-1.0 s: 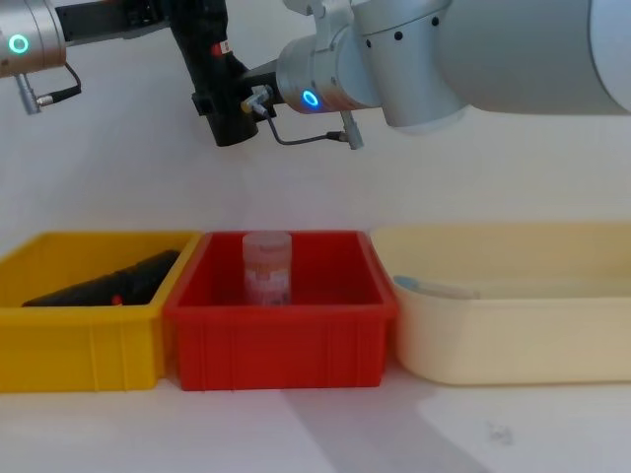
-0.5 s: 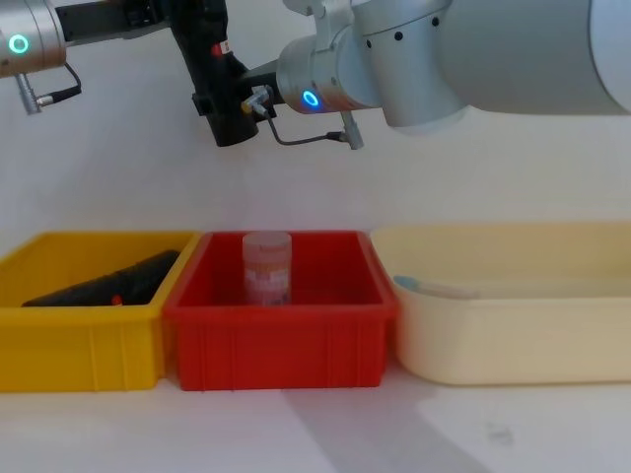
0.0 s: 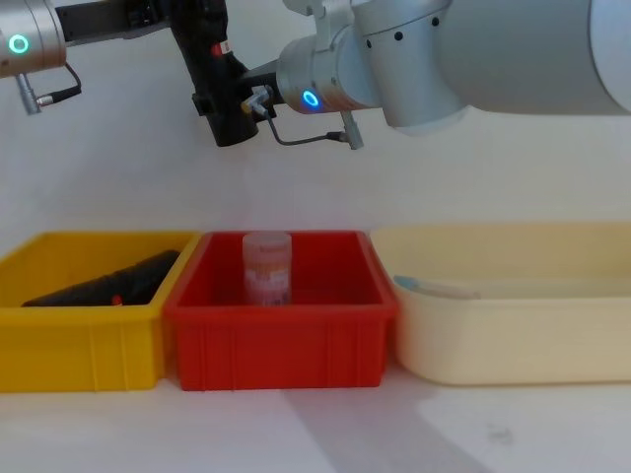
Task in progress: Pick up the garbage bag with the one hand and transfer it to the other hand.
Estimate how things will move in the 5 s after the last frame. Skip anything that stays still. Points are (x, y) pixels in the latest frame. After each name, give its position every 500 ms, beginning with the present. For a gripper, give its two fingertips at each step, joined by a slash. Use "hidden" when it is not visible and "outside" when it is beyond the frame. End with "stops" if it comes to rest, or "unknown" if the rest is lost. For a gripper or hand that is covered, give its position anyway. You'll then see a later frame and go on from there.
black garbage bag roll: (211, 57) (211, 57) (211, 57) (211, 57) (211, 57) (211, 57) (212, 57) (251, 46) (360, 37) (486, 22) (558, 51)
right gripper: (196, 104)/(210, 87) (196, 104)/(210, 87) (196, 104)/(210, 87) (196, 104)/(210, 87) (196, 104)/(210, 87) (196, 104)/(210, 87) (196, 104)/(210, 87) (238, 94)/(250, 77) (342, 84)/(354, 67) (463, 69)/(475, 53) (519, 65)/(528, 49)

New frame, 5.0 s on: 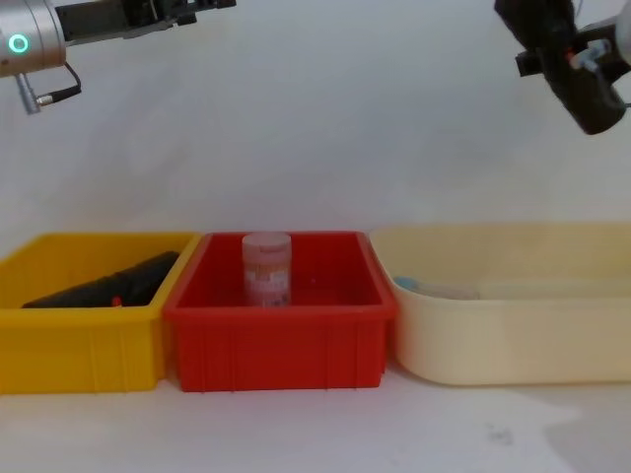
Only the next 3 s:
black garbage bag roll: (558, 51) (580, 51) (565, 60) (550, 69) (535, 78) (515, 91) (495, 108)
right gripper: (519, 65)/(528, 49) (530, 69)/(538, 50) (514, 71)/(522, 53) (497, 74)/(506, 56) (480, 80)/(490, 62) (475, 93)/(483, 75) (503, 84)/(498, 71)

